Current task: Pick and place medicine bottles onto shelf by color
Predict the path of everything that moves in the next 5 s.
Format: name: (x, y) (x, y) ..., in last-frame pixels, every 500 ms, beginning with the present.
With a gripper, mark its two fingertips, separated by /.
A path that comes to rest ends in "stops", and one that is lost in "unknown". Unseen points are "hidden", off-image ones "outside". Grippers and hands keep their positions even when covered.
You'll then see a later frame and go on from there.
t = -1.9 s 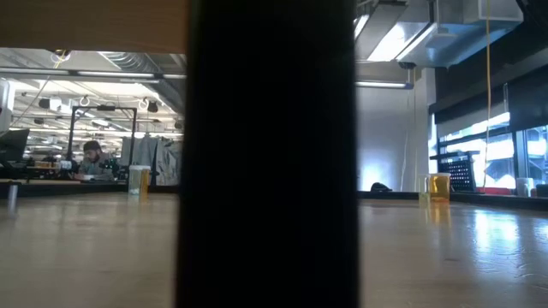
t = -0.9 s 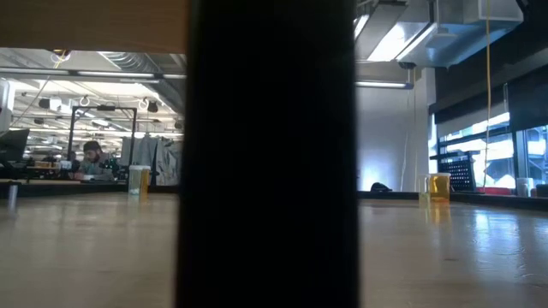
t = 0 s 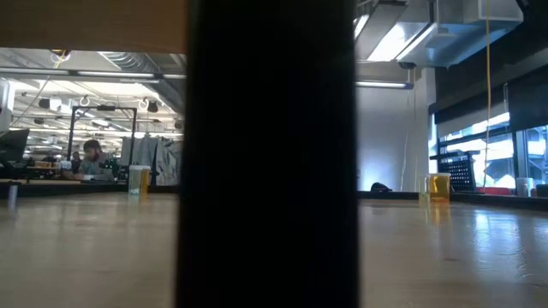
left gripper: outside outside outside outside outside (121, 59)/(142, 62) (118, 84)/(124, 83) (119, 82)/(125, 81) (122, 79)/(127, 78) stops

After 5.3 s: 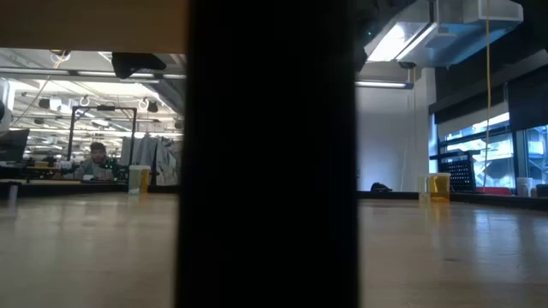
right gripper: (308, 115)/(336, 118) (306, 133)/(333, 135) (304, 144)/(331, 146) (304, 147)/(329, 148) (305, 148)/(326, 149) (307, 148)/(325, 150) (306, 144)/(325, 146) (300, 117)/(319, 119) outside outside outside

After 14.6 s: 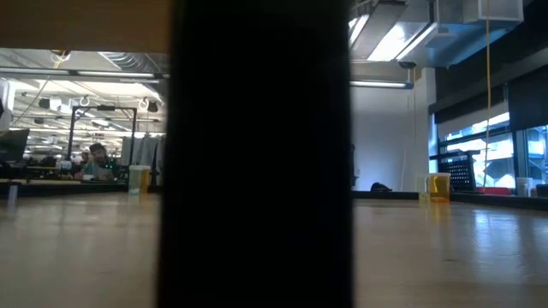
left gripper: outside outside outside (125, 56)/(142, 41) (113, 90)/(137, 76) (115, 114)/(140, 107) (110, 120)/(137, 115) (115, 145)/(141, 144) (117, 158)/(144, 158) (117, 164)/(145, 163) (122, 171)/(149, 169)

